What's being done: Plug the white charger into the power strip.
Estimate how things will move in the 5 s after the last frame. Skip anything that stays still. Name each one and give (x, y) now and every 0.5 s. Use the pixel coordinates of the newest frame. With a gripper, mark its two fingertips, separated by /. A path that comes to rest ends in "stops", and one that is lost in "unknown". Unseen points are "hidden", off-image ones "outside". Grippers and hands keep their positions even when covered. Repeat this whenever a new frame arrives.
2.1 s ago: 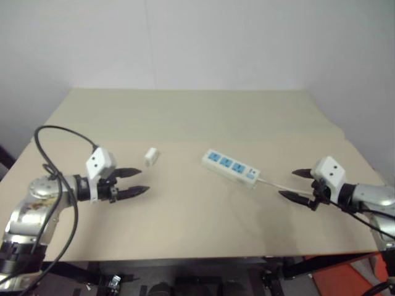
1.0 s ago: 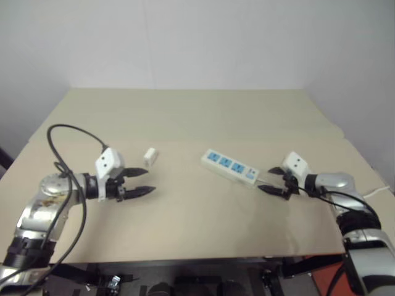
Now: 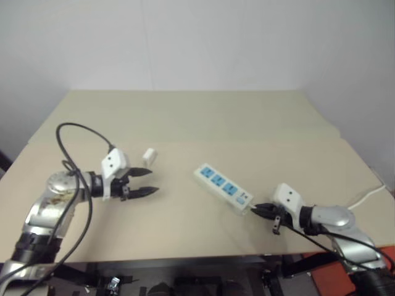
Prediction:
white power strip: (223, 188) (222, 187) (221, 185) (219, 184) (218, 185) (213, 186) (202, 190) (198, 189) stops
left gripper: (152, 171)/(159, 189) (154, 172)/(161, 189) (153, 172)/(160, 189) (152, 174)/(158, 191) (152, 175)/(158, 192) (153, 170)/(160, 186) (156, 155)/(165, 171) (152, 125)/(163, 129) (141, 151)/(155, 154) (140, 158)/(153, 160) (141, 160)/(151, 163)
right gripper: (254, 205)/(250, 210) (251, 200)/(242, 212) (249, 195)/(235, 211) (247, 189)/(230, 203) (244, 187)/(228, 204) (239, 187)/(225, 205) (228, 187)/(220, 207) (224, 185)/(217, 206) (223, 184)/(215, 205) stops

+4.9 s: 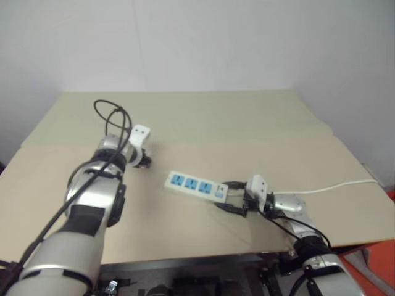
white charger: hidden hidden (141, 184) (139, 189) (137, 193) (137, 194) (137, 194) (138, 193) (144, 181) (164, 149) (188, 168)
left gripper: (141, 160)/(151, 163) (139, 171)/(149, 175) (136, 184)/(147, 189) (137, 182)/(151, 187) (137, 179)/(154, 185) (137, 181)/(155, 188) (138, 181)/(156, 190) (139, 184)/(154, 193) (147, 173)/(155, 178) (173, 137)/(176, 143) (197, 156)/(196, 163)

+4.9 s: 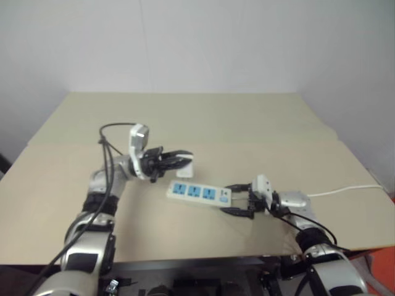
white charger: (185, 166) (203, 176) (209, 184) (209, 188) (210, 191) (209, 192) (208, 192) stops
left gripper: (193, 154)/(192, 161) (212, 165)/(212, 173) (218, 175)/(218, 183) (219, 180)/(218, 187) (221, 183)/(220, 190) (220, 184)/(219, 192) (218, 185)/(217, 192) (216, 185)/(215, 193) (213, 186)/(212, 195) (206, 183)/(206, 198) (204, 181)/(204, 201)

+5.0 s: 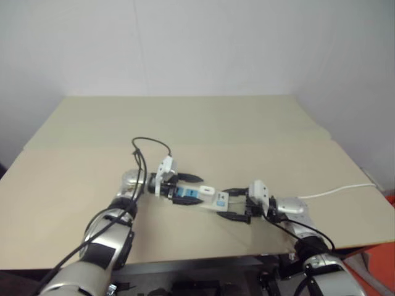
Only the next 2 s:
left gripper: (204, 181)/(204, 201) (201, 164)/(202, 184) (174, 155)/(175, 177) (135, 165)/(136, 187) (120, 170)/(122, 193)
right gripper: (222, 191)/(217, 213) (222, 192)/(216, 216) (243, 192)/(240, 217) (275, 187)/(275, 215) (287, 184)/(288, 213)

